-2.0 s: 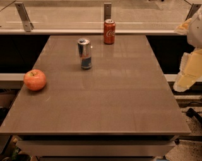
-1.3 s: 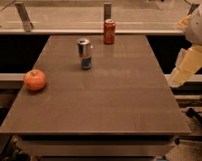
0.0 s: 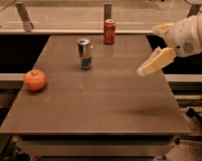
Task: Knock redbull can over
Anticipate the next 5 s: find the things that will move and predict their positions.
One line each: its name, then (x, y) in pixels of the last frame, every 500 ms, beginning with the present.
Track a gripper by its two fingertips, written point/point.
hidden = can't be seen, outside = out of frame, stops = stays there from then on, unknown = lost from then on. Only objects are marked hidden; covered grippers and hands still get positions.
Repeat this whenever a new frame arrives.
robot gripper: (140, 72)/(153, 29) (130, 69)/(144, 32) (118, 67)/(132, 35) (116, 67)/(129, 36) (110, 68)/(124, 37) (104, 70)/(118, 40) (98, 71)/(112, 43) (92, 71)/(107, 43) (86, 69)/(101, 42) (80, 67)/(95, 40) (74, 67)/(89, 40)

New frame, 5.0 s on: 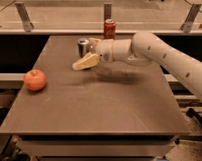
silver and blue Red Bull can: (85, 54) (85, 54) (84, 55) (82, 56) (80, 56) (81, 56) (83, 54) (86, 53) (88, 51) (90, 50) (92, 50)
robot gripper: (74, 67)/(89, 40) (73, 65)/(87, 44) (73, 63)/(84, 47) (73, 59)/(80, 49) (72, 58)/(78, 50) (73, 58)/(79, 49) (75, 57)/(80, 49) (79, 57)/(83, 48) (80, 56)/(84, 47) (83, 56)/(87, 47) (86, 55)/(89, 47)

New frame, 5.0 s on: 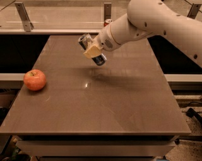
silver and blue Red Bull can: (92, 50) (95, 51) (97, 52) (99, 53) (100, 54) (102, 56) (105, 59) (106, 63) (105, 66) stops
robot gripper: (86, 55)/(89, 47) (88, 57)/(91, 48) (91, 58)/(94, 50) (93, 60)/(96, 51) (95, 62)/(97, 53) (98, 64)/(99, 55) (101, 67)/(102, 58) (102, 71)/(103, 61) (102, 74)/(103, 64) stops

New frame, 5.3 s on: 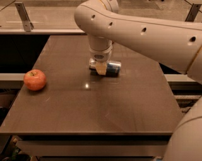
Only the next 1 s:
silver and blue Red Bull can: (105, 66) (107, 63) (108, 59)
robot gripper: (102, 74)/(102, 64) (101, 80)/(102, 59) (101, 86)/(103, 54)

